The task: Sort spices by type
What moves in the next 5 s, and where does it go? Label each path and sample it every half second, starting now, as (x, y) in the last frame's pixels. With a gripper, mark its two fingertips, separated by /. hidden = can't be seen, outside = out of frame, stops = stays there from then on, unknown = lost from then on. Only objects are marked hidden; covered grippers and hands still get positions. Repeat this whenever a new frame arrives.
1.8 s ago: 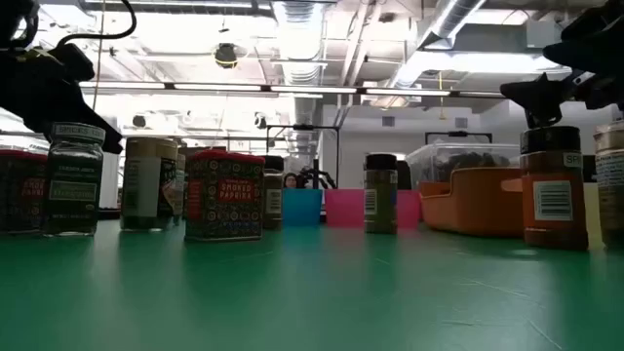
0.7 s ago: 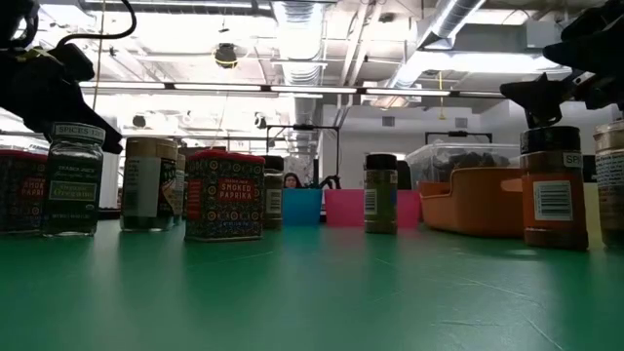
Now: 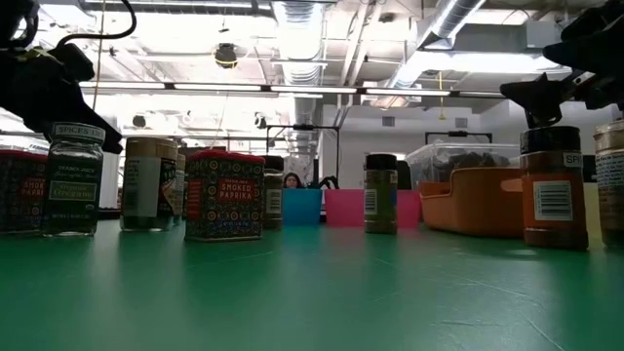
green spice bottle with black cap: (380, 193) (380, 193) (380, 193) (380, 193) (380, 193) (380, 193) (380, 193) (380, 193) (379, 182) (378, 165) (411, 139)
robot's left gripper: (122, 149)/(121, 140) (147, 101)/(152, 69) (147, 100)/(153, 68) (146, 103)/(153, 70) (148, 97)/(154, 64) (162, 55)/(169, 25) (159, 38)/(172, 13) (180, 65)/(188, 46) (201, 94)/(207, 81) (197, 85)/(202, 75) (190, 84)/(197, 75)
robot's right gripper: (545, 59)/(501, 96) (545, 59)/(501, 96) (545, 59)/(501, 96) outside/(507, 23) outside/(499, 35) (471, 20)/(471, 62) (400, 63)/(401, 84) (369, 134)/(378, 142) (377, 177)/(386, 181) (382, 179)/(388, 182) (401, 115)/(409, 120)

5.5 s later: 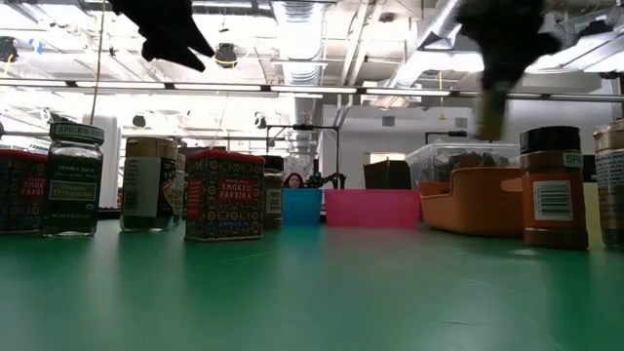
green spice bottle with black cap: (494, 102) (550, 135) hidden hidden hidden hidden hidden hidden hidden hidden hidden
red spice bottle with black cap: (553, 187) (553, 187) (553, 187) (553, 187) (553, 187) (553, 187) (553, 187) (554, 188) (557, 180) (562, 160) (567, 140)
robot's left gripper: (207, 69)/(215, 57) (213, 64)/(220, 52) (210, 67)/(218, 56) (207, 71)/(215, 60) (204, 74)/(211, 63) (210, 68)/(215, 53) (216, 61)/(221, 46) stops
robot's right gripper: (491, 92)/(511, 96) (545, 127)/(572, 121) (531, 161)/(559, 158) (520, 176)/(550, 173) (527, 166)/(562, 162) (495, 107)/(513, 123) (561, 101)/(561, 133) (582, 195)/(559, 192) (546, 205)/(541, 204) (486, 103)/(498, 110) (559, 143)/(585, 138)

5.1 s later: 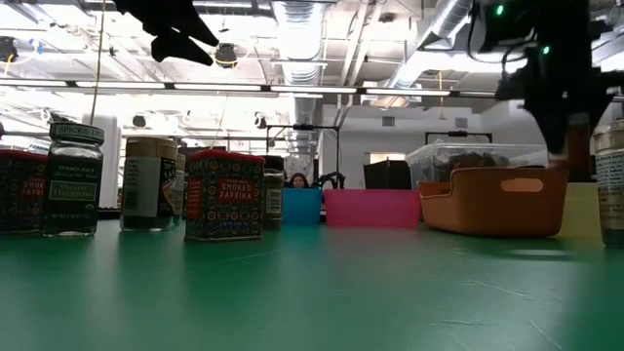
red spice bottle with black cap: (568, 137) (557, 174) (550, 196) stops
tan spice bottle with black cap: (270, 193) (270, 193) (270, 193) (270, 193) (270, 193) (270, 193) (270, 193) (270, 193) (280, 185) (349, 137) (438, 131)
robot's left gripper: (214, 63)/(219, 47) (214, 63)/(218, 47) (214, 63)/(218, 47) (208, 80)/(211, 65) (208, 77)/(212, 59) (202, 58)/(206, 36) (185, 55)/(190, 34) (177, 48)/(184, 25) (178, 38)/(186, 12) (195, 38)/(199, 16) (224, 36)/(228, 14)
robot's right gripper: (558, 154)/(585, 149) (534, 184)/(565, 182) (533, 185)/(567, 183) (485, 126)/(512, 129) (353, 112)/(370, 120) (290, 130)/(303, 140) (256, 122)/(271, 134) (255, 180)/(270, 186) (263, 182)/(271, 185) (330, 119)/(341, 127) (465, 94)/(483, 101)

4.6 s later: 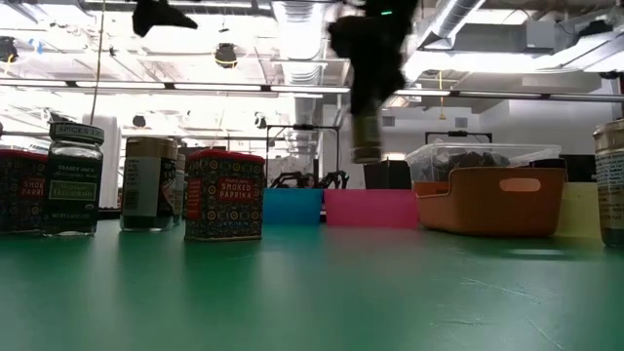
tan spice bottle with black cap: (366, 126) (456, 133) (546, 140) (582, 156) (583, 177) (583, 195) stops
robot's left gripper: (201, 26)/(205, 3) (236, 28)/(238, 2) (254, 27)/outside (261, 38)/(268, 21) (257, 25)/(263, 5) (256, 27)/(262, 7) (255, 30)/(261, 10) (253, 29)/(259, 7) (250, 36)/(256, 14) (248, 41)/(255, 18) (248, 44)/(256, 19)
robot's right gripper: (355, 115)/(367, 124) (491, 92)/(509, 97) (568, 114)/(589, 114) (559, 141)/(591, 142) (560, 146)/(595, 145) (561, 146)/(598, 145) (534, 74)/(554, 89) (608, 49)/(616, 87) outside outside outside

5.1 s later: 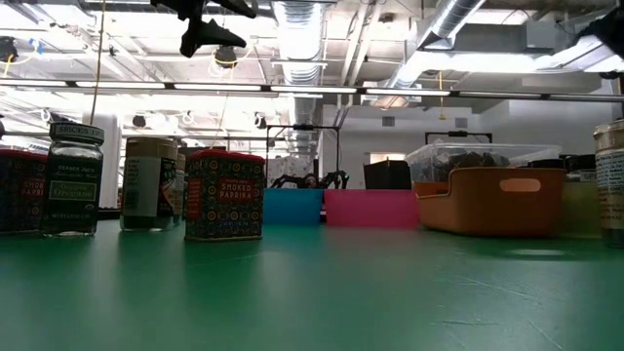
glass herb jar with silver lid: hidden hidden hidden (446, 124) (453, 149) (461, 173) (469, 194) stops
robot's left gripper: (248, 44)/(256, 19) (242, 52)/(250, 28) (240, 54)/(249, 31) (249, 69)/(258, 49) (239, 79)/(242, 59) (234, 72)/(235, 52) (229, 71)/(231, 50) (222, 81)/(228, 62) (160, 74)/(152, 42) (105, 79)/(90, 50) (76, 129)/(64, 112)
robot's right gripper: outside outside outside (443, 128)/(458, 140) (417, 130)/(434, 133) (450, 170)/(467, 167) (458, 196)/(478, 191) (457, 162)/(477, 160) (441, 133)/(462, 135) (418, 104)/(436, 113) (443, 78)/(456, 92)

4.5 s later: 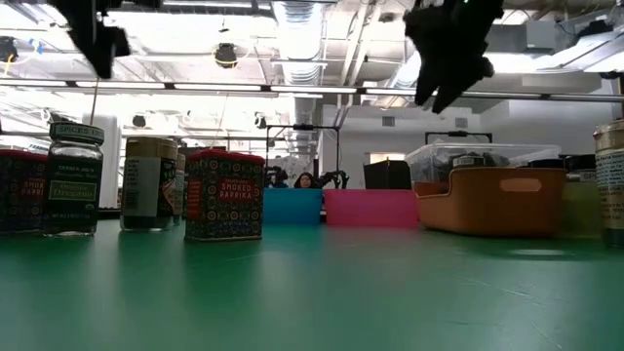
glass oregano jar with green label: (73, 179) (73, 179) (73, 179) (68, 151) (162, 72) (269, 92) (326, 175) (329, 182) (332, 189) stops
robot's left gripper: (105, 79)/(90, 50) (76, 129)/(64, 112) (88, 154)/(67, 144) (72, 159)/(58, 154) (150, 35)/outside (297, 92)/(302, 70) (316, 168)/(322, 160) (322, 166)/(331, 155) (315, 102)/(323, 88) (271, 80)/(279, 61) (246, 62)/(254, 43)
robot's right gripper: (418, 104)/(436, 113) (443, 78)/(456, 92) (448, 75)/(462, 90) (460, 82)/(473, 94) (475, 58)/(487, 73) (482, 59)/(504, 75) (493, 59)/(518, 74) (491, 60)/(515, 76) (454, 47)/(471, 69) (368, 64)/(378, 89) (324, 108)/(330, 128)

